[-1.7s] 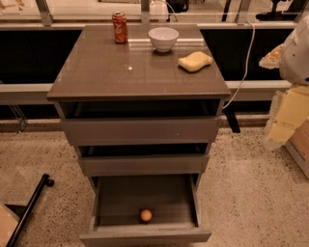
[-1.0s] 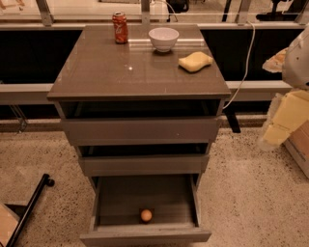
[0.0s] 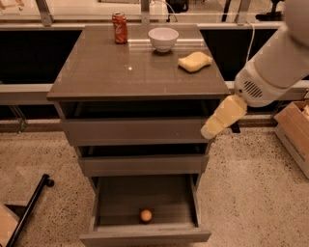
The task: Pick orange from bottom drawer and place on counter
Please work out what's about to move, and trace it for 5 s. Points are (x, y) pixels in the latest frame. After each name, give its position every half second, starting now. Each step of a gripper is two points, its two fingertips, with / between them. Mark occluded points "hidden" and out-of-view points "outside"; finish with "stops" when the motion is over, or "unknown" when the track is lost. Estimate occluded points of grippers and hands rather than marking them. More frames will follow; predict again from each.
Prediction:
robot gripper with yellow fingers: (205, 135)/(244, 89) (192, 145)/(234, 107) (182, 155)/(224, 122) (174, 167)/(216, 136) (165, 178)/(207, 150) (161, 187)/(208, 168) (159, 193)/(206, 177) (156, 198)/(200, 186) (154, 200)/(197, 191) (151, 199)/(193, 195) (148, 197)/(188, 196)

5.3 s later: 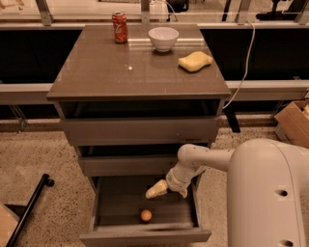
orange: (146, 216) (146, 216) (146, 216) (146, 216) (146, 216) (146, 216) (146, 216) (140, 216) (140, 214) (143, 212) (152, 211)
robot gripper with yellow fingers: (147, 196)/(185, 197) (142, 197)/(179, 200) (138, 200)/(173, 204) (135, 203)/(169, 208) (135, 204)/(168, 212) (131, 207)/(165, 215) (129, 208)/(163, 216) (132, 214)/(149, 218) (134, 215)/(146, 218) (137, 212)/(149, 216) (145, 211)/(158, 215)

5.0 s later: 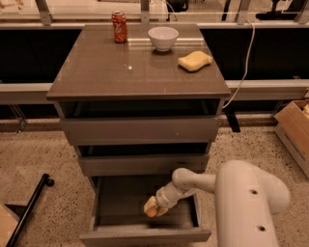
orange: (152, 211) (168, 209) (189, 197) (203, 174) (214, 144) (216, 122) (219, 99) (211, 95) (198, 79) (179, 74) (162, 68)
robot gripper with yellow fingers: (145, 211)/(158, 215) (161, 208)/(174, 213) (182, 197)/(196, 201) (194, 174)/(209, 178) (203, 146)/(221, 149) (204, 124)/(224, 126) (206, 103)/(227, 103) (199, 98)/(220, 98) (187, 81)/(208, 83) (168, 74)/(187, 79) (152, 68)/(170, 72)

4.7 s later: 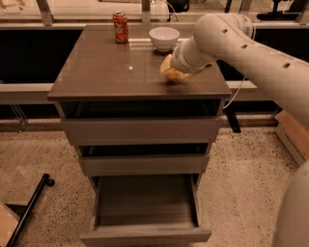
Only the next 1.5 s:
orange: (172, 72) (157, 65) (147, 63) (139, 64)
robot gripper with yellow fingers: (162, 72)/(180, 77) (147, 65)/(166, 70) (136, 64)/(157, 66) (126, 65)/(151, 65)

